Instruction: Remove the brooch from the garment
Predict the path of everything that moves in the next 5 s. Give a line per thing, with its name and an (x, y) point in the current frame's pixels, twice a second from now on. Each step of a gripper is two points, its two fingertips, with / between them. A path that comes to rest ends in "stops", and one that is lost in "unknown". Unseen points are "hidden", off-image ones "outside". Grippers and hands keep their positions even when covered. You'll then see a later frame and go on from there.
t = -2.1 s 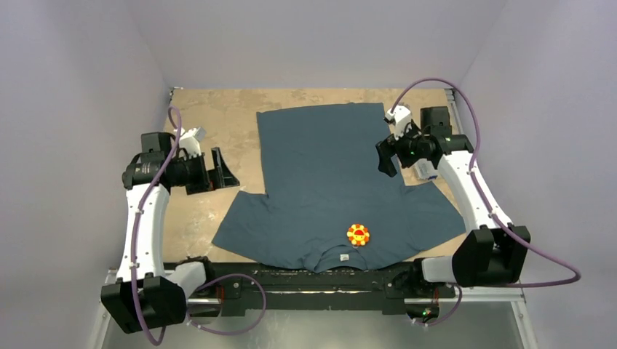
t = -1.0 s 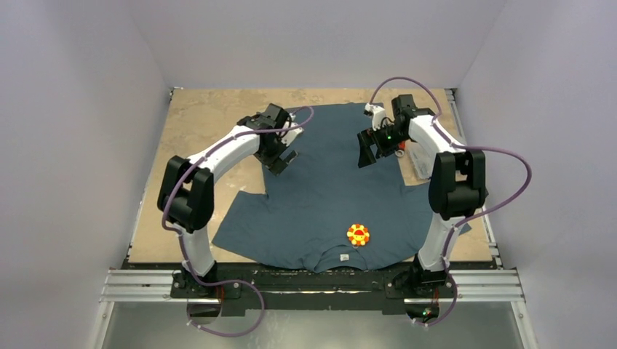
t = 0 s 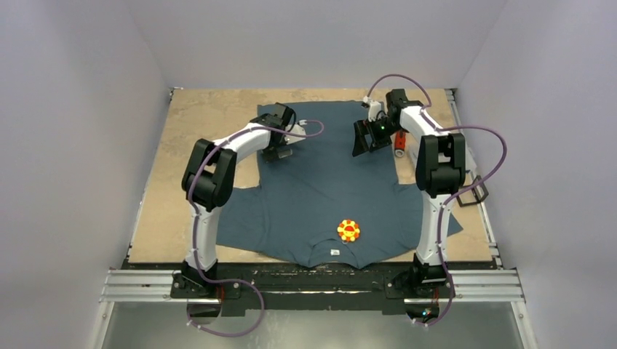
red and yellow flower brooch: (348, 230) (339, 220) (334, 212) (331, 206) (331, 206) (331, 206) (332, 206) (331, 205) (330, 204) stops
dark blue T-shirt: (330, 192) (324, 184) (320, 177) (317, 173) stops
robot's left gripper: (256, 131)/(263, 155) (245, 117)/(252, 140) (251, 113)/(266, 133) (291, 186)/(301, 191) (314, 201)/(319, 201) (324, 207)/(326, 207) (327, 207)/(328, 207) (325, 207)/(328, 207) (324, 207)/(326, 206) (318, 205)/(324, 204) (311, 202)/(320, 199)
robot's right gripper: (353, 154)/(369, 150) (345, 137)/(360, 136) (344, 130)/(359, 129) (345, 176)/(351, 175) (340, 199)/(346, 198) (338, 205)/(345, 204) (335, 205)/(339, 205) (331, 202)/(335, 204) (329, 202)/(332, 203) (328, 200)/(328, 200) (322, 197)/(325, 198)

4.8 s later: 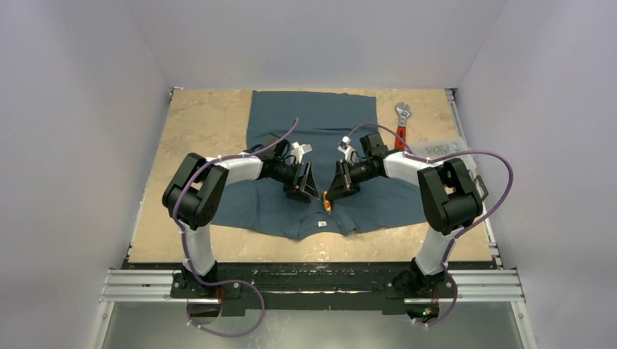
red and yellow flower brooch: (327, 201) (324, 204) (323, 203) (322, 201) (328, 200) (343, 201) (348, 201) stops
robot's left gripper: (311, 202)/(320, 199) (307, 198)/(316, 194) (308, 199)/(314, 196) (308, 200)/(313, 197) (317, 198)/(320, 197) (334, 195)/(336, 194) (333, 198)/(339, 196) (339, 200)/(343, 198) (345, 194)/(346, 193) (345, 194)/(346, 194) (339, 197)/(346, 195)
robot's right gripper: (325, 198)/(327, 199) (315, 196)/(321, 200) (310, 195)/(318, 200) (317, 190)/(327, 191) (334, 195)/(337, 194) (350, 189)/(362, 191) (356, 195)/(358, 195) (355, 202)/(356, 202) (345, 198)/(349, 198) (361, 189)/(372, 189) (362, 199)/(363, 199)

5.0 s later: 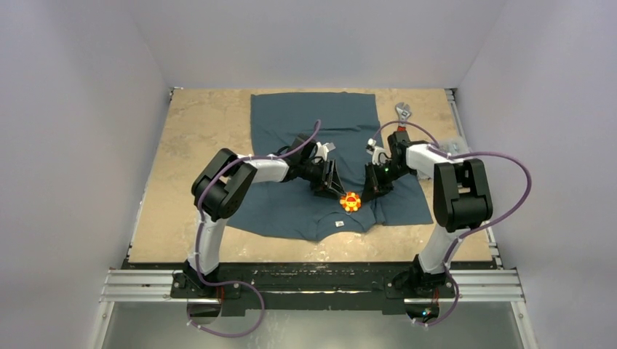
robot's left gripper: (339, 198)/(345, 195) (342, 197)/(343, 196) (342, 191)/(342, 191) (339, 196)/(339, 196) (345, 195)/(348, 193) (354, 193)/(357, 192) (356, 194)/(357, 194) (348, 189)/(353, 186) (334, 190)/(337, 189) (329, 201)/(333, 200) (335, 198)/(338, 197)
robot's right gripper: (361, 200)/(362, 200) (347, 203)/(347, 203) (345, 194)/(351, 194) (348, 182)/(359, 181) (348, 191)/(360, 191) (349, 194)/(360, 194) (353, 198)/(358, 199) (354, 199)/(354, 199) (350, 196)/(350, 196) stops

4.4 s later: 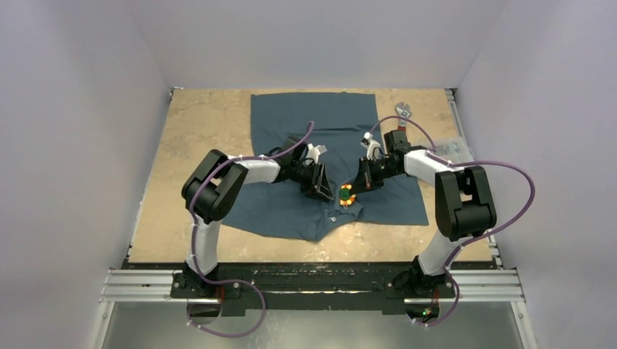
robot's left gripper: (329, 200)/(334, 199) (334, 198)/(337, 197) (342, 196)/(342, 196) (329, 198)/(334, 196) (332, 187)/(336, 194) (337, 191)/(341, 200) (338, 195)/(340, 201) (339, 195)/(341, 201) (339, 198)/(340, 201) (339, 199)/(339, 199) (337, 191)/(337, 191)

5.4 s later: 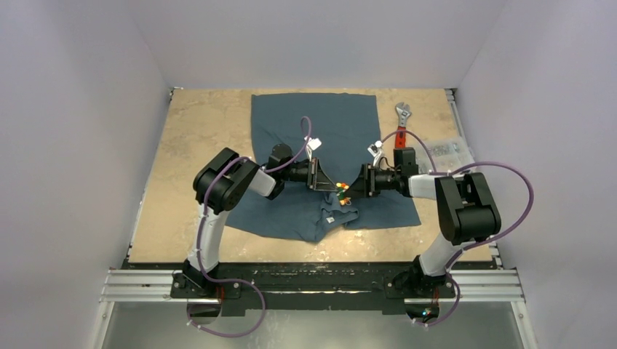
robot's left gripper: (338, 189)/(338, 189) (336, 188)/(336, 188) (334, 183)/(334, 183) (333, 182)/(333, 182) (334, 183)/(334, 183) (335, 183)/(335, 183) (337, 184)/(337, 184) (335, 184)/(337, 183) (322, 179)/(326, 179) (312, 179)/(319, 181) (300, 185)/(308, 188)
robot's right gripper: (343, 195)/(347, 195) (339, 194)/(341, 194) (339, 192)/(341, 194) (338, 189)/(341, 191) (339, 189)/(342, 192) (339, 187)/(341, 189) (339, 186)/(340, 187) (340, 187)/(340, 188) (341, 183)/(342, 183) (335, 184)/(337, 183) (342, 186)/(344, 185)

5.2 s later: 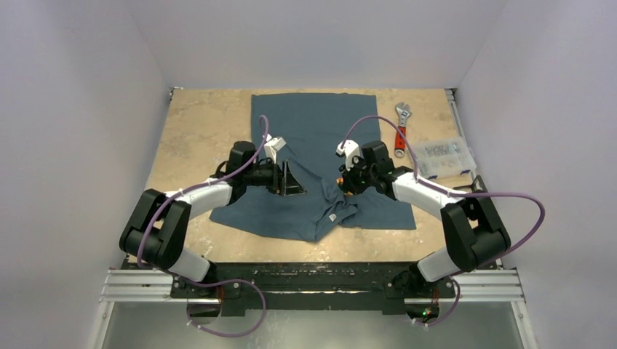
red and yellow flower brooch: (346, 185) (349, 182) (355, 178) (355, 162) (340, 153) (322, 162) (317, 168) (316, 171) (317, 176) stops
robot's left gripper: (297, 188)/(305, 191) (295, 192)/(303, 195) (291, 189)/(300, 192) (289, 185)/(298, 190) (284, 174)/(290, 187) (290, 174)/(295, 188) (311, 177)/(314, 193) (319, 180)/(320, 198) (322, 169)/(324, 184) (322, 174)/(323, 179) (321, 175)/(322, 178)
robot's right gripper: (344, 186)/(346, 184) (350, 182)/(352, 180) (354, 181)/(356, 179) (365, 172)/(367, 170) (334, 150)/(335, 148) (321, 163)/(321, 162) (319, 166)/(318, 166) (318, 169)/(318, 168) (318, 175)/(318, 174) stops

